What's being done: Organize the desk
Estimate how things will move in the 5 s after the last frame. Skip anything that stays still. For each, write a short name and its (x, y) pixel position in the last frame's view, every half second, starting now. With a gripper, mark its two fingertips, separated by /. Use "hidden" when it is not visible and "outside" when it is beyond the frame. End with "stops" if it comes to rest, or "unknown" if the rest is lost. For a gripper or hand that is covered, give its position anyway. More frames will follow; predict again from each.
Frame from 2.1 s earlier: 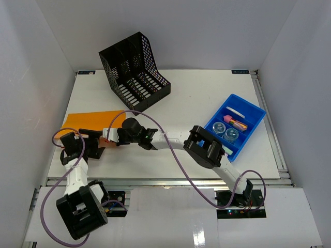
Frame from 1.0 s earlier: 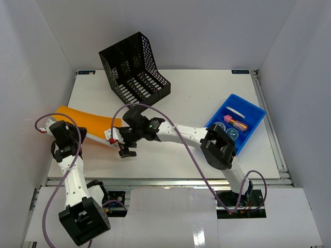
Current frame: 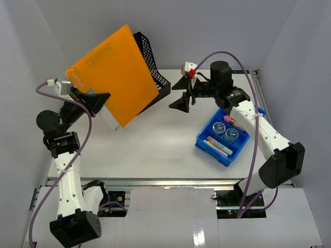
orange folder: (114, 78) (147, 102) (151, 106) (151, 105) (152, 107) (153, 108) (152, 106) (152, 106) (155, 103) (163, 87) (161, 63)
robot's left gripper: (108, 92)/(110, 93) (137, 109)/(137, 111) (140, 112)/(141, 114) (140, 111)/(141, 113) (140, 111)/(141, 113) (141, 111)/(141, 113) (140, 109)/(141, 111) (139, 108)/(140, 110) (135, 100)/(140, 110) (119, 94)/(133, 105) (110, 105)/(126, 111)
robot's right gripper: (168, 105)/(171, 89) (176, 92)/(178, 78) (180, 88)/(183, 73) (184, 92)/(188, 77) (170, 102)/(169, 101) (171, 105)/(171, 105) (169, 109)/(167, 95) (170, 105)/(170, 104) (170, 103)/(170, 103) (173, 85)/(173, 85) (173, 61)/(173, 61)

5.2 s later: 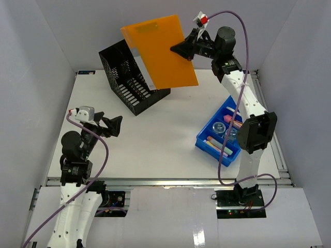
orange folder: (161, 53) (154, 60) (146, 62) (139, 64) (137, 66) (137, 65) (139, 64) (137, 58) (135, 53) stops
robot's left gripper: (104, 112)/(121, 115) (105, 117)/(122, 120) (107, 119)/(124, 123) (108, 119)/(125, 123) (110, 120)/(126, 125) (110, 120)/(126, 125) (110, 120)/(126, 125) stops
robot's right gripper: (171, 48)/(171, 48) (161, 53)/(161, 53) (143, 58)/(143, 58) (145, 70)/(148, 67) (143, 77)/(148, 71) (145, 77)/(147, 75) (147, 77)/(147, 77) (145, 71)/(145, 71) (143, 63)/(143, 63) (142, 68)/(142, 68) (140, 70)/(140, 70)

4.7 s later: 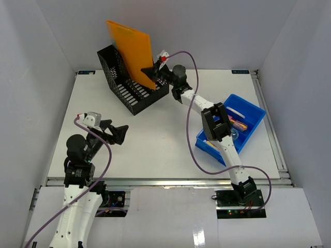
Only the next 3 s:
orange folder: (133, 54) (133, 54) (134, 62) (136, 65) (139, 63) stops
robot's left gripper: (112, 120)/(127, 125) (113, 120)/(128, 125) (113, 120)/(129, 126) (114, 121)/(129, 126) (117, 122)/(131, 128) (121, 124)/(134, 131) (122, 124)/(135, 132)
robot's right gripper: (141, 69)/(141, 69) (140, 69)/(140, 69) (141, 73)/(141, 73) (141, 85)/(147, 75) (166, 81)/(175, 68) (205, 127)/(217, 116) (218, 136)/(233, 128)

